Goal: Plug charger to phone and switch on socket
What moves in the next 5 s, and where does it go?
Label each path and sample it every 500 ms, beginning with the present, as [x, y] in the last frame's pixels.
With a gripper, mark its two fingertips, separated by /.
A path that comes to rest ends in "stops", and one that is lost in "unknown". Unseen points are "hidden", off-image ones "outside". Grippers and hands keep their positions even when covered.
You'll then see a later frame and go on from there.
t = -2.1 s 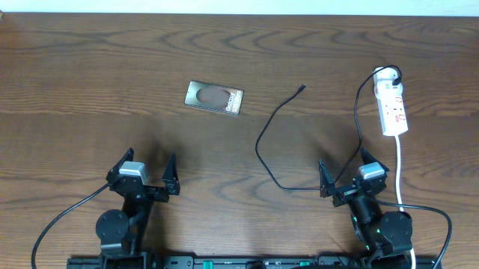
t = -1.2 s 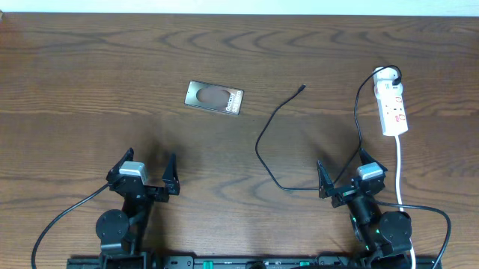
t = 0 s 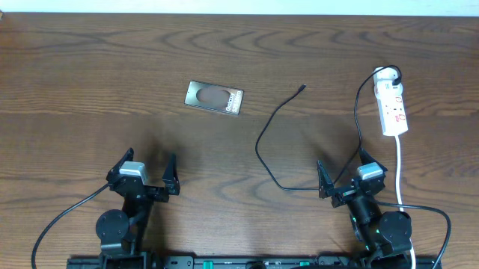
robot's left gripper: [132, 152]/[172, 158] [132, 152]/[172, 158] [143, 155]/[178, 159] [144, 136]/[177, 131] [174, 104]/[209, 99] [189, 114]/[220, 101] [187, 119]/[213, 92] [200, 102]/[218, 72] [208, 96]/[220, 65] [207, 106]/[220, 77] [206, 108]/[219, 80]

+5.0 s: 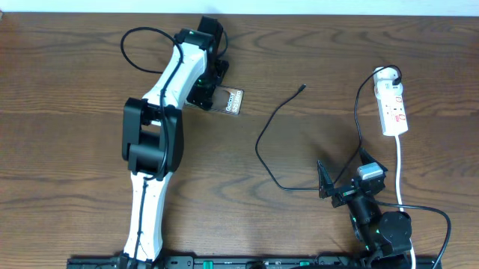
Galaxy smartphone: [214, 98] [214, 98] [212, 101] [212, 102] [211, 102] [210, 102] [206, 102] [200, 102] [206, 93] [216, 93] [228, 108]
robot's left gripper: [206, 108]/[219, 80] [208, 110]/[220, 83] [206, 115]/[218, 91] [205, 115]/[217, 92] [203, 113]/[215, 94] [202, 112]/[214, 95] [203, 113]/[216, 95] [193, 113]/[207, 94] [200, 100]/[213, 77] [210, 104]/[220, 79] [214, 100]/[218, 90]

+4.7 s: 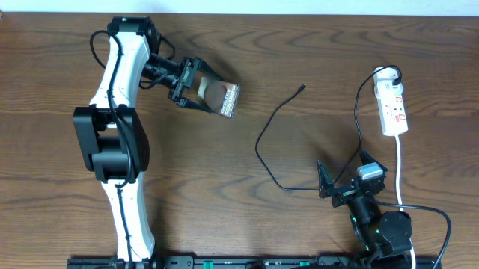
Galaxy smartphone: [219, 96] [234, 115] [246, 131] stops
robot's left gripper: [211, 108]/[222, 82] [216, 95]/[217, 94] [194, 114]/[205, 99] [187, 125]/[216, 109] [217, 117]/[248, 108] [226, 126]/[257, 118] [230, 129]/[260, 122] [230, 131]/[260, 124] [232, 134]/[262, 126] [234, 136]/[264, 128] [237, 139]/[266, 130]

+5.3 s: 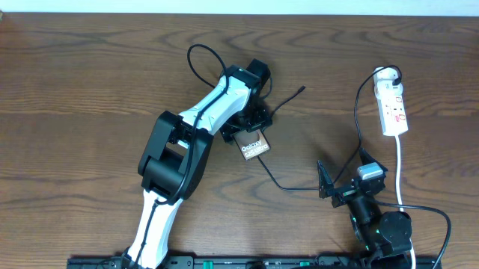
Galaxy smartphone: [246, 131] [246, 132] [245, 133] [243, 133] [213, 108] [189, 91] [185, 96] [181, 101] [190, 105] [203, 107] [222, 104]
robot's left gripper: [235, 142]/[263, 131] [236, 143]/[259, 132] [237, 143]/[258, 132] [236, 143]/[257, 133] [212, 109]/[227, 88] [177, 102]/[181, 74] [178, 113]/[185, 85] [177, 113]/[185, 85] [175, 114]/[184, 88] [193, 118]/[209, 96] [213, 111]/[228, 88]
robot's right gripper: [319, 162]/[357, 151] [319, 162]/[357, 151] [319, 162]/[357, 151] [319, 162]/[357, 151] [319, 162]/[357, 151] [319, 162]/[357, 151] [319, 162]/[357, 151] [319, 162]/[357, 151] [306, 171]/[326, 162] [296, 174]/[308, 173] [259, 130]/[278, 131]

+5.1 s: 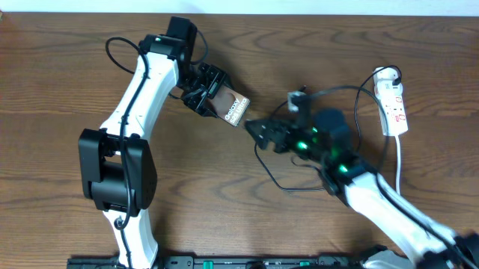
Galaxy smartphone: [227, 103] [231, 102] [235, 102] [240, 104] [243, 102] [253, 88] [261, 75] [248, 84] [242, 88] [239, 81] [229, 83]
robot's left gripper: [218, 111]/[232, 88] [221, 109]/[234, 86] [225, 109]/[237, 86] [232, 112]/[246, 89] [232, 108]/[243, 89] [186, 103]/[207, 75] [180, 100]/[204, 82] [186, 135]/[209, 128] [194, 102]/[213, 105] [209, 96]/[225, 97] [213, 92]/[224, 90]
robot's right gripper: [246, 123]/[266, 123] [229, 106]/[244, 106] [232, 104]/[244, 105] [235, 106]/[244, 107] [239, 109]/[239, 109] [266, 95]/[266, 95] [274, 70]/[274, 70] [252, 95]/[252, 96] [252, 94]/[252, 94] [247, 87]/[247, 87] [236, 91]/[236, 91]

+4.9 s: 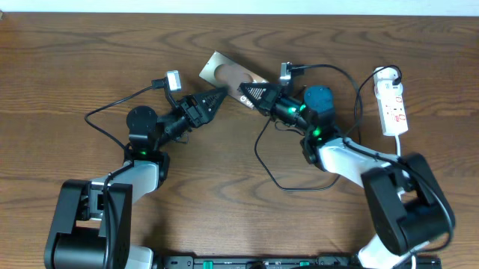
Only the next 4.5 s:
Galaxy smartphone: [234, 80] [217, 90] [212, 90] [209, 87] [206, 84] [199, 85] [172, 90] [191, 102] stops
robot's left gripper: [213, 91]/[225, 91] [211, 92]/[222, 89] [209, 86]/[217, 82] [212, 84]/[217, 79] [210, 81]/[212, 79] [208, 80]/[208, 80] [173, 87]/[173, 87] [196, 99]/[195, 98] stops
robot's right gripper: [241, 87]/[241, 87] [226, 97]/[226, 97] [220, 96]/[220, 96] [216, 95]/[216, 95] [214, 93]/[214, 93] [216, 94]/[224, 104] [270, 99]/[287, 113] [291, 105]/[314, 112] [294, 93]/[315, 103] [289, 79]/[305, 90]

